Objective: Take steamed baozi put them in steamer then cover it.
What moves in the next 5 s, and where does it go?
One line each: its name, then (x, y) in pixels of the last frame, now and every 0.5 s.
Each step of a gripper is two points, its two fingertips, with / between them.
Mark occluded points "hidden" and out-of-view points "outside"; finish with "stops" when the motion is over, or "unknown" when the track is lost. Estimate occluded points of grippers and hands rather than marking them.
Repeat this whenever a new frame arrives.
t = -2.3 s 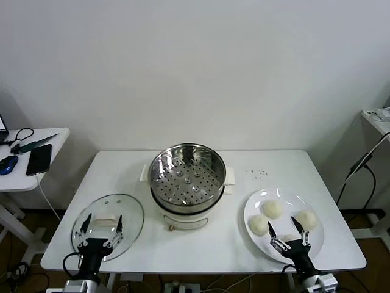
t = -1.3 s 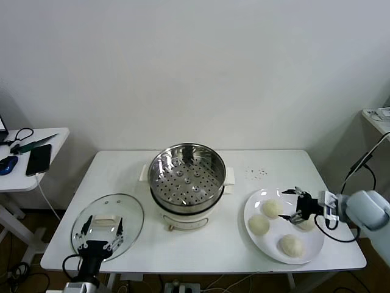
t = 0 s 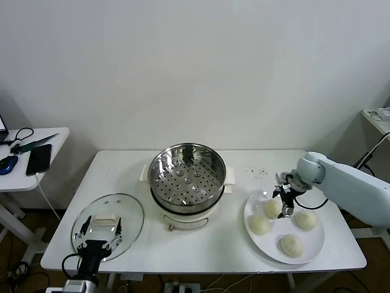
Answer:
white baozi: (272, 209) (272, 208) (274, 200) (263, 156) (226, 155) (196, 156) (190, 167) stops
robot's left gripper: (91, 216)/(120, 218) (90, 217)/(119, 219) (89, 217)/(118, 219) (91, 219)/(120, 221) (91, 222)/(120, 224) (90, 225)/(119, 226) (89, 226)/(118, 227) (88, 228)/(118, 229) (90, 227)/(119, 229) (92, 228)/(121, 231) (92, 229)/(121, 232)
robot's right gripper: (274, 199)/(279, 219) (271, 201)/(276, 219) (272, 192)/(277, 208) (255, 149)/(267, 163) (209, 136)/(227, 144) (185, 157)/(203, 158) (180, 167)/(199, 168) (181, 162)/(202, 164) (203, 142)/(223, 154) (256, 161)/(266, 182) (267, 202)/(274, 224)

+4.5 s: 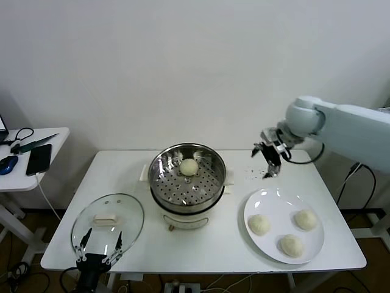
white baozi: (259, 225) (259, 225) (259, 225) (259, 223) (250, 196) (240, 168) (223, 143) (183, 158) (175, 170) (171, 179) (171, 182)
robot's right gripper: (256, 161)/(266, 182) (267, 202)/(274, 224) (263, 215)/(269, 237) (260, 216)/(265, 235) (261, 211)/(265, 228) (262, 171)/(264, 187) (224, 138)/(226, 155) (186, 152)/(188, 169) (174, 168)/(176, 184) (172, 171)/(175, 190) (180, 165)/(185, 185)

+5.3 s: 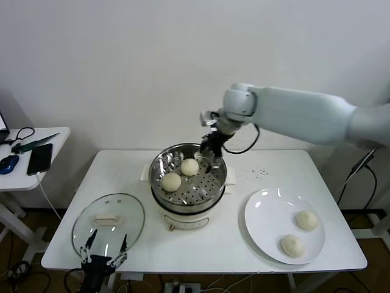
white baozi: (292, 245) (292, 245) (292, 245) (292, 245) (291, 243) (285, 217) (260, 176) (217, 157) (192, 183) (191, 194) (191, 195)
robot's right gripper: (204, 153)/(210, 174) (259, 181)/(266, 204) (284, 220)/(294, 244) (287, 232)/(298, 257) (289, 235)/(298, 257) (284, 215)/(295, 234) (255, 157)/(273, 170) (207, 154)/(227, 160) (183, 182)/(203, 183) (182, 195)/(203, 196) (180, 189)/(205, 190)

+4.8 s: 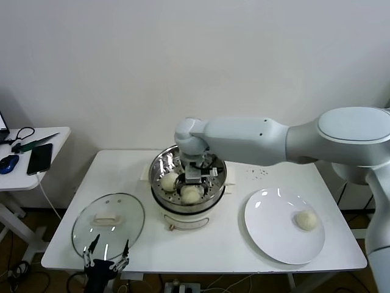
white baozi: (306, 220) (306, 220) (306, 220) (306, 220) (306, 220) (306, 219) (303, 213) (283, 171) (241, 149) (210, 160) (205, 175)
robot's left gripper: (100, 235)/(128, 239) (101, 234)/(129, 238) (103, 229)/(131, 234) (102, 231)/(130, 236) (102, 232)/(130, 237) (102, 234)/(130, 239) (102, 234)/(130, 239) (107, 233)/(134, 238) (112, 229)/(140, 234) (111, 228)/(139, 233) (109, 228)/(137, 233)
robot's right gripper: (181, 194)/(205, 194) (189, 168)/(213, 174) (247, 152)/(261, 172) (291, 188)/(298, 211) (308, 208)/(313, 230) (307, 210)/(311, 231) (304, 209)/(307, 227) (286, 168)/(288, 184) (241, 140)/(242, 156) (209, 154)/(211, 170) (206, 169)/(209, 185)

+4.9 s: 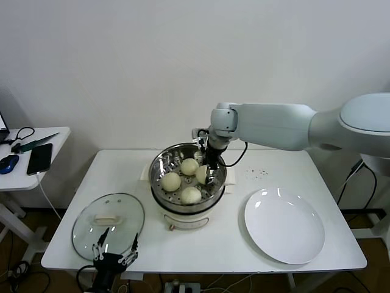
robot's left gripper: (109, 228)/(137, 233) (110, 227)/(137, 232) (110, 228)/(138, 233) (109, 227)/(137, 232) (100, 222)/(129, 227) (89, 211)/(119, 218) (99, 198)/(114, 214) (102, 207)/(106, 225) (102, 206)/(106, 223) (104, 199)/(108, 215) (107, 198)/(109, 209)
robot's right gripper: (206, 167)/(208, 183) (208, 170)/(211, 187) (208, 167)/(212, 186) (207, 150)/(210, 171) (205, 133)/(198, 155) (227, 125)/(211, 141) (265, 140)/(244, 151) (286, 159)/(264, 167) (294, 170)/(271, 177) (294, 175)/(272, 182) (291, 178)/(269, 185)

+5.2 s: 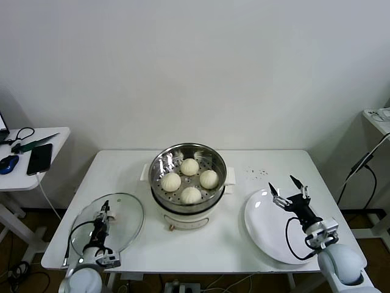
glass lid with white handle: (107, 225) (101, 223) (84, 212) (100, 190) (143, 176) (178, 171) (189, 171) (188, 173) stops
robot's left gripper: (107, 201)/(109, 207) (104, 201)/(105, 202) (87, 190)/(88, 192) (90, 163)/(91, 165) (145, 149)/(146, 151) (183, 144)/(183, 146) (190, 147)/(190, 149) (191, 149)/(191, 151) (191, 151)/(191, 153) (188, 148)/(189, 161) (174, 147)/(179, 166)

